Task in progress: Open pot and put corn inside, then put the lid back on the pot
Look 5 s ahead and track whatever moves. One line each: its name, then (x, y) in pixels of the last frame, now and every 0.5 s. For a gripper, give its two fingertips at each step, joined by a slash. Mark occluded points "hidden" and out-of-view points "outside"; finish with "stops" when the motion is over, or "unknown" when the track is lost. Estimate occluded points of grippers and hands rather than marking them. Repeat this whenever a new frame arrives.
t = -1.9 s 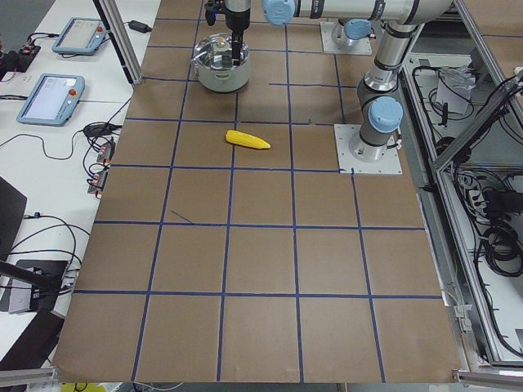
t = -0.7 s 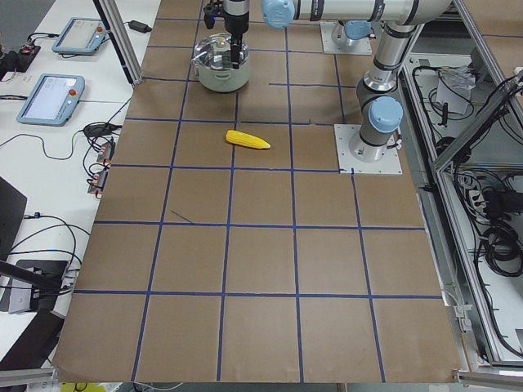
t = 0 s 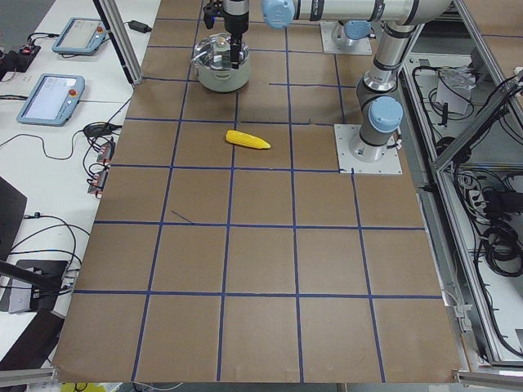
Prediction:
robot's left gripper: (236, 69)/(237, 52) (235, 69)/(237, 52) (235, 69)/(237, 52) (235, 70)/(237, 53) (235, 71)/(237, 54) (234, 75)/(236, 58) stops
robot's right gripper: outside outside outside (239, 20)/(237, 8) (230, 38)/(229, 26) (227, 46)/(225, 33) (221, 48)/(220, 36) (221, 50)/(219, 37) (222, 51)/(220, 38) stops

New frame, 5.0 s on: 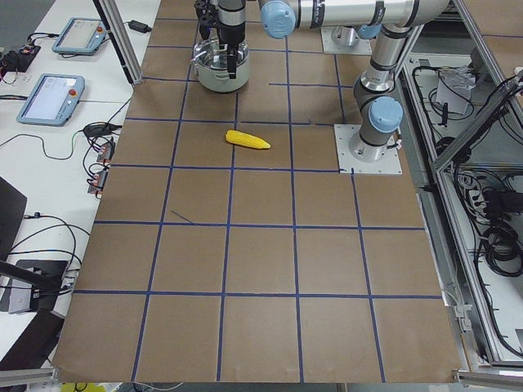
glass pot lid: (221, 50) hidden hidden hidden hidden hidden hidden hidden hidden hidden (249, 0)
robot's left gripper: (233, 79)/(234, 61) (232, 79)/(234, 61) (228, 93)/(234, 75) (225, 108)/(234, 90) (223, 119)/(233, 101) (232, 134)/(238, 116) (244, 141)/(247, 124) (245, 145)/(247, 128) (243, 147)/(245, 130) (242, 146)/(244, 130) (241, 144)/(243, 134)
robot's right gripper: (221, 49)/(220, 42) (220, 37)/(219, 30) (220, 4)/outside outside outside outside outside outside outside outside outside

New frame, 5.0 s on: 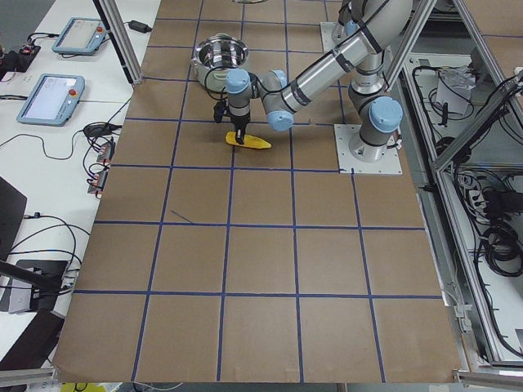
yellow corn cob: (248, 140) (240, 133) (234, 107) (230, 74) (230, 56) (229, 44) (226, 47) (224, 50) (222, 55) (222, 60) (221, 64)
robot's left gripper: (241, 145)/(243, 133) (236, 138)/(237, 134) (225, 107)/(226, 103) (226, 71)/(225, 68) (226, 49)/(225, 47) (224, 45)/(224, 42) (219, 47)/(218, 44) (218, 50)/(216, 44) (219, 54)/(216, 38) (213, 64)/(216, 48) (214, 81)/(218, 62)
robot's right gripper: outside outside outside outside outside outside outside outside outside outside (245, 2)/outside

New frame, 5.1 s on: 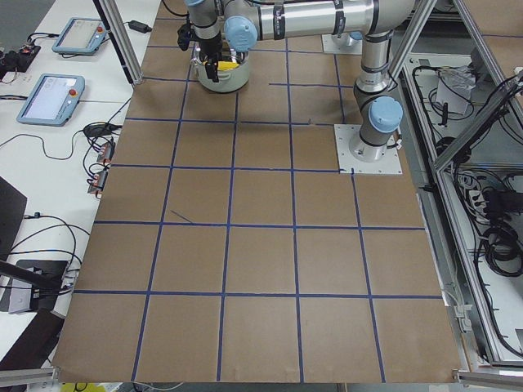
glass pot lid: hidden hidden (224, 36) (223, 38) (221, 42) (220, 45) (220, 46) stops
robot's left gripper: (217, 81)/(220, 62) (231, 67)/(234, 47) (233, 79)/(237, 61) (234, 83)/(237, 65) (233, 84)/(235, 66) (233, 85)/(234, 68) (232, 86)/(233, 69) stops
robot's right gripper: (242, 6)/outside (231, 23)/(230, 17) (226, 31)/(225, 25) (223, 37)/(223, 30) (220, 42)/(220, 36) (220, 45)/(220, 38) stops

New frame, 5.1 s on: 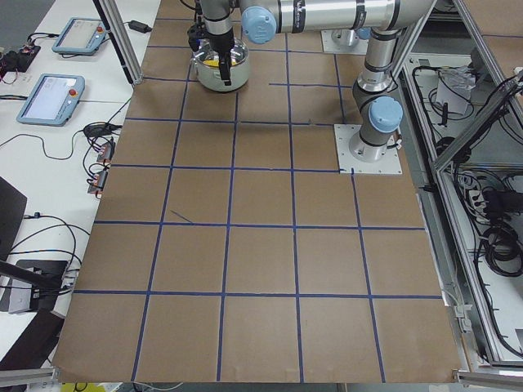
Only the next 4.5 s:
robot's left gripper: (229, 85)/(229, 68) (228, 86)/(229, 68) (228, 85)/(229, 67) (228, 84)/(228, 67) (228, 84)/(228, 66) (228, 84)/(228, 66) (232, 68)/(234, 51) (235, 68)/(237, 52) (236, 74)/(238, 58) (235, 77)/(236, 60)
robot's right gripper: (220, 48)/(220, 42) (220, 49)/(220, 41) (219, 47)/(219, 36) (213, 29)/(214, 18) outside outside outside outside outside outside

